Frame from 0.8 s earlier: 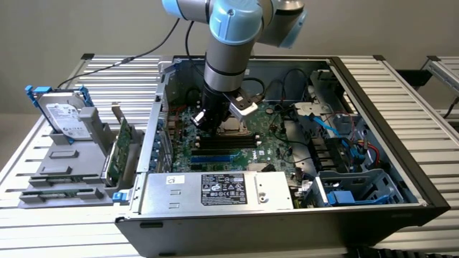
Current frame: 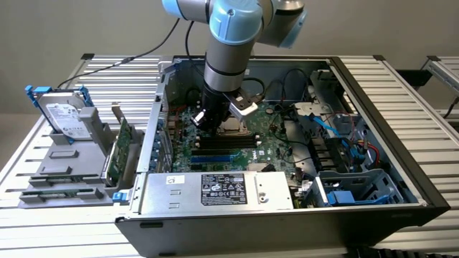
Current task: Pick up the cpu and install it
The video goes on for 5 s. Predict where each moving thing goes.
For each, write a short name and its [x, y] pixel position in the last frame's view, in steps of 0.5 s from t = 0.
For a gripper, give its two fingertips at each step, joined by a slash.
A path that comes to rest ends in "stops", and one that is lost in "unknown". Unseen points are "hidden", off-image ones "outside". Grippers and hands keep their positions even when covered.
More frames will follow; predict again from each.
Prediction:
gripper: [212, 134]/[212, 134] [212, 134]/[212, 134] [212, 134]/[212, 134] [212, 134]/[212, 134] [212, 134]/[212, 134] [212, 134]/[212, 134] [212, 131]/[212, 131] [212, 127]/[212, 127] [212, 122]/[212, 122] [211, 117]/[212, 117] [211, 112]/[212, 112]

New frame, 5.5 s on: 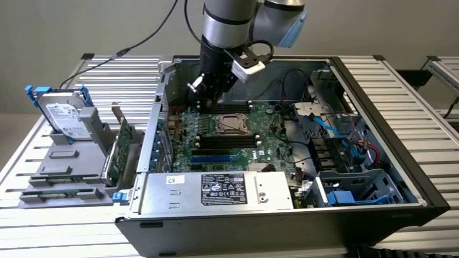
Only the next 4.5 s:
gripper: [211, 107]/[211, 107] [211, 101]/[211, 101] [211, 96]/[211, 95] [211, 89]/[211, 89] [211, 83]/[211, 83] [211, 76]/[211, 76] [211, 69]/[211, 69] [210, 62]/[211, 62] [210, 58]/[211, 58] [210, 58]/[211, 58]

